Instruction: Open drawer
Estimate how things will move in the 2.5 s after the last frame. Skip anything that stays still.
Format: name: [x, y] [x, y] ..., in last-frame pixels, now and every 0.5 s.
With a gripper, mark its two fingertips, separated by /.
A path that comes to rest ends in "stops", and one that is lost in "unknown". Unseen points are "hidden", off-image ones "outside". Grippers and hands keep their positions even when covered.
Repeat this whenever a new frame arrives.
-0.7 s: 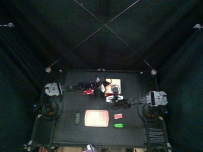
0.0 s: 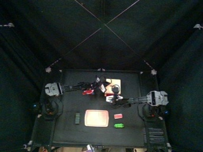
wooden drawer with red front: [112, 90] [112, 92] [113, 95] [113, 97] [113, 98] [113, 99]
right gripper: [112, 97]/[115, 97] [112, 99]/[115, 99] [112, 101]/[115, 101] [112, 103]/[115, 103] [112, 105]/[115, 105] [112, 106]/[115, 106]

